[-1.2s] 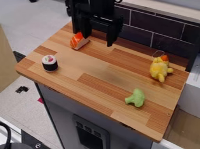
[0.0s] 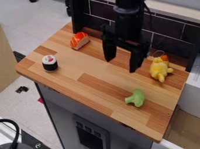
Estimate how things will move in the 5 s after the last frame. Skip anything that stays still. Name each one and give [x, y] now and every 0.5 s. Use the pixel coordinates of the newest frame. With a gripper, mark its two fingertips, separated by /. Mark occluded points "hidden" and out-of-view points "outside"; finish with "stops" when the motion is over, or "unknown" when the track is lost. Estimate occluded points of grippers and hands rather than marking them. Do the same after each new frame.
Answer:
green toy broccoli: [136, 98] [136, 98] [136, 98] [135, 98] [134, 97] [132, 95] [133, 89] [126, 64] [110, 46] [102, 53] [101, 63]
black robot gripper: [108, 62]/[132, 72] [117, 71]/[140, 83] [125, 81]/[147, 94] [126, 89]/[147, 103] [122, 96]/[141, 110] [122, 96]/[139, 108] [125, 90]/[141, 101] [117, 66]/[135, 74] [101, 49]/[118, 55] [94, 56]/[109, 62] [93, 64]/[109, 70]

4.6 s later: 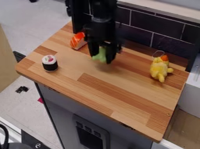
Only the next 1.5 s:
green toy broccoli: [101, 55] [101, 64] [102, 67] [102, 67]
black robot gripper: [93, 57]/[108, 64] [93, 66]/[109, 72] [91, 67]/[110, 74] [88, 54]/[109, 60]

